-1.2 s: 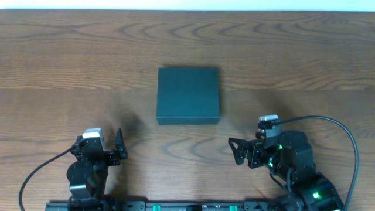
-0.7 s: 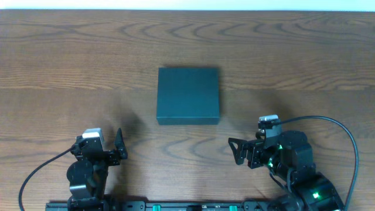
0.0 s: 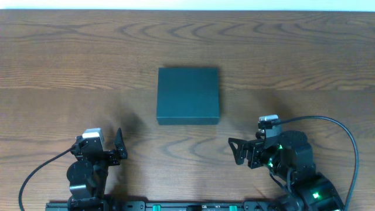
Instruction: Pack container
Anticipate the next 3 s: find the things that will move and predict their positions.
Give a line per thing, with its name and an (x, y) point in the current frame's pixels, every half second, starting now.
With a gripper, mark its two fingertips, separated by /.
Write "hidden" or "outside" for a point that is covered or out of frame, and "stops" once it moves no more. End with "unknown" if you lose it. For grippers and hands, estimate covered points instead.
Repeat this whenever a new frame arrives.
robot's right gripper: (229, 140)/(255, 135) (246, 136)/(276, 128) (250, 137)/(280, 132) stops

